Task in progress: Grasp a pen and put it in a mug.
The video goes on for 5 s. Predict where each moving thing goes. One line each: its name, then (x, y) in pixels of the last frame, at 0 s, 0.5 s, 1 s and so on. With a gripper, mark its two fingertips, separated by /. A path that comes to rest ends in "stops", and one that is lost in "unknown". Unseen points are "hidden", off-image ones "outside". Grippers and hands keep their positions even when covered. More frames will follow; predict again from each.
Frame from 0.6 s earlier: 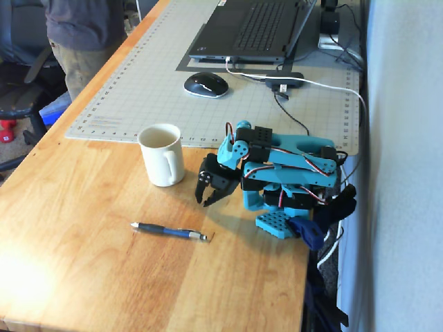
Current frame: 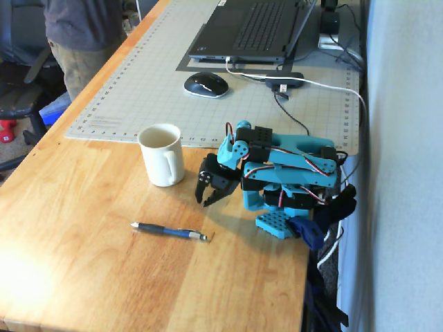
blue and black pen: (169, 231) (169, 231) (169, 231) (169, 231) (169, 231) (169, 231) (165, 231) (161, 232) (115, 176) (129, 104) (141, 108)
gripper: (202, 206)/(200, 205) (197, 200)/(196, 199) (182, 194)/(178, 185) (146, 219)/(153, 203) (146, 233)/(156, 217) (155, 242)/(165, 225) (154, 241)/(156, 237) (148, 233)/(150, 230) (107, 172)/(106, 168) (121, 98)/(123, 94) (136, 90)/(139, 86)

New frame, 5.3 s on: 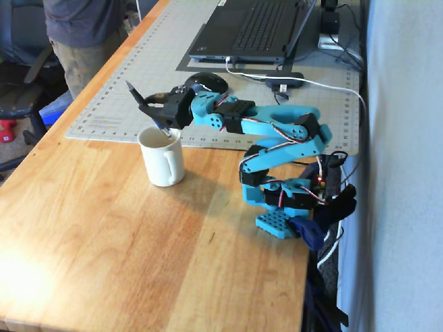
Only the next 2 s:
blue and black pen: (149, 110) (151, 138) (152, 149) stops
gripper: (139, 107)/(142, 103) (132, 109)/(137, 100) (125, 126)/(125, 122) (162, 172)/(162, 172) (201, 194)/(201, 194)

